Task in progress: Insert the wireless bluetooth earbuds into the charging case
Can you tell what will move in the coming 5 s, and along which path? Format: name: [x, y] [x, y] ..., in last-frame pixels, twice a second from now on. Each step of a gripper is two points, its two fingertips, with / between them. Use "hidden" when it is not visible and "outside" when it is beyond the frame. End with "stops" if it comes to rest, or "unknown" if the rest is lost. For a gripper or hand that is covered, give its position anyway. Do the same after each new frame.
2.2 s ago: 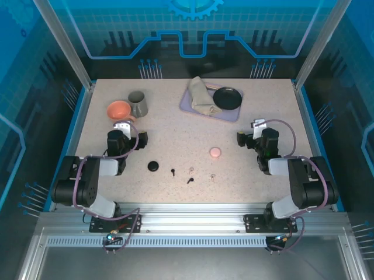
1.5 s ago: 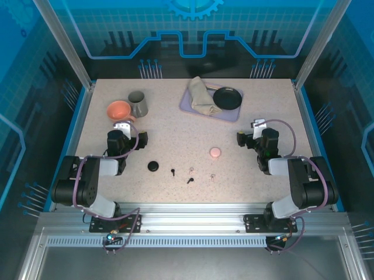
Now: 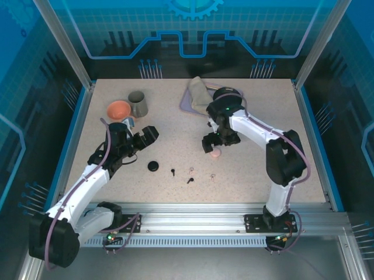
robot's right gripper: [209, 151]/[228, 145] [208, 155]/[223, 150] [209, 156]/[221, 152] [209, 156]/[220, 152] [206, 156]/[222, 151] [203, 151]/[219, 145] [200, 153]/[215, 148] [204, 160]/[220, 154] [202, 165]/[217, 159] [207, 160]/[220, 151] [206, 162]/[217, 152]

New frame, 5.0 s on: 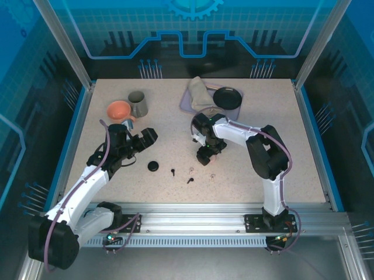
pink earbud charging case: [212, 157] [212, 157] [212, 157] [211, 157] [210, 156] hidden [213, 134] [211, 135] [209, 135] [208, 135] [206, 134]
robot's left gripper: [140, 144]/[155, 134] [140, 144]/[155, 134] [140, 144]/[155, 134] [140, 144]/[155, 134] [140, 144]/[155, 134] [153, 137]/[166, 130] [180, 130]/[190, 127] [196, 131]/[205, 130] [203, 133]/[211, 133] [207, 136]/[211, 135] [207, 135]/[209, 136]
robot's right gripper: [206, 162]/[217, 152] [205, 163]/[214, 153] [206, 163]/[214, 154] [207, 164]/[214, 154] [207, 163]/[213, 155] [210, 152]/[216, 144] [209, 140]/[216, 130] [206, 141]/[212, 130] [205, 141]/[211, 130] [204, 140]/[210, 129] [200, 146]/[211, 126]

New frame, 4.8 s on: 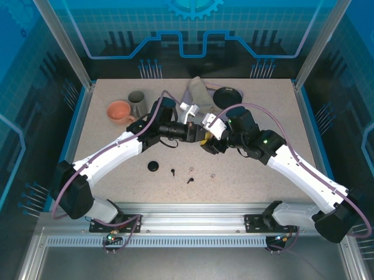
pink earbud charging case: [207, 135] [203, 133] [198, 131] [200, 136] [202, 140] [202, 142] [202, 144] [202, 144] [202, 144] [200, 144] [198, 143]
robot's left gripper: [207, 136]/[209, 136] [201, 130]/[203, 132] [196, 130]/[198, 133] [198, 135]/[200, 139] [200, 140]/[201, 145] [201, 142]/[201, 147] [200, 141]/[201, 151] [201, 141]/[202, 150] [202, 143]/[202, 148] [201, 139]/[202, 143] [198, 143]/[199, 147]
robot's right gripper: [202, 142]/[210, 129] [207, 145]/[218, 124] [211, 152]/[222, 129] [208, 153]/[211, 134] [205, 151]/[206, 137] [205, 148]/[205, 141] [206, 148]/[206, 141] [206, 148]/[206, 142] [206, 150]/[206, 139] [215, 153]/[223, 127] [213, 156]/[219, 128]

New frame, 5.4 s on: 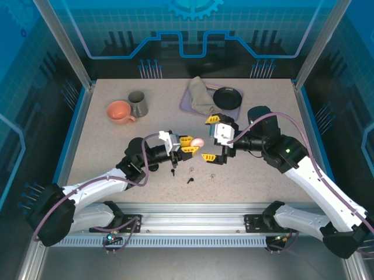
pink earbud charging case: [197, 143] [197, 143] [196, 142] [197, 142] [197, 142] [197, 142] [197, 141] [198, 141] [195, 139] [191, 139] [187, 141]
robot's left gripper: [197, 142]/[198, 147] [196, 142]/[197, 147] [196, 143]/[197, 147] [196, 144]/[197, 148] [196, 143]/[198, 147] [197, 143]/[198, 148] [197, 144]/[199, 148] [197, 143]/[198, 147] [194, 141]/[196, 146] [191, 141]/[192, 145] [185, 143]/[187, 148]
robot's right gripper: [203, 153]/[207, 125] [197, 148]/[200, 120] [197, 144]/[202, 116] [202, 138]/[209, 111] [199, 149]/[202, 122] [199, 146]/[203, 119] [202, 138]/[208, 112] [208, 134]/[217, 108] [223, 130]/[240, 120] [213, 159]/[226, 160] [192, 163]/[203, 165]

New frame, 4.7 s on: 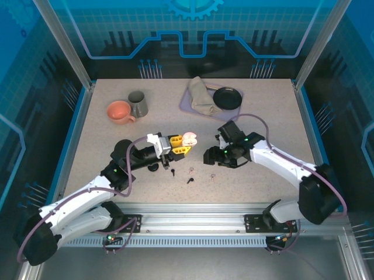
pink earbud: [191, 170] [191, 170] [191, 170] [192, 170] [196, 170] [199, 170] stops
robot's right gripper: [206, 162]/[218, 164] [189, 167]/[200, 169] [186, 167]/[195, 168] [189, 170]/[196, 171] [193, 172]/[199, 171] [196, 171]/[202, 170] [194, 168]/[200, 167] [195, 170]/[201, 169] [194, 170]/[200, 169] [195, 170]/[200, 169] [198, 169]/[202, 168]

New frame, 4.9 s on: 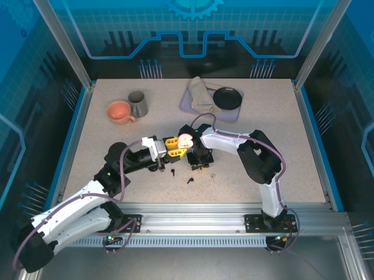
pink earbud charging case: [185, 141] [187, 140] [195, 136] [201, 132] [203, 131] [203, 131] [203, 131] [203, 131] [201, 130] [197, 128] [192, 129]
pink earbud: [200, 169] hidden hidden [206, 129] [203, 130] [202, 130] [201, 131] [200, 132] hidden [195, 129] [191, 130]
robot's left gripper: [184, 143]/[186, 148] [186, 142]/[188, 146] [193, 135]/[195, 138] [203, 135]/[205, 138] [203, 133]/[205, 136] [203, 132]/[205, 136] [204, 133]/[206, 137] [204, 133]/[206, 137] [204, 133]/[206, 136] [199, 130]/[201, 134] [191, 130]/[193, 135]
robot's right gripper: [197, 169]/[201, 168] [205, 160]/[209, 159] [220, 129]/[224, 129] [213, 121]/[216, 118] [202, 127]/[206, 125] [202, 129]/[206, 126] [202, 130]/[205, 128] [200, 132]/[205, 129] [200, 131]/[209, 124] [224, 127]/[245, 117] [223, 149]/[238, 148]

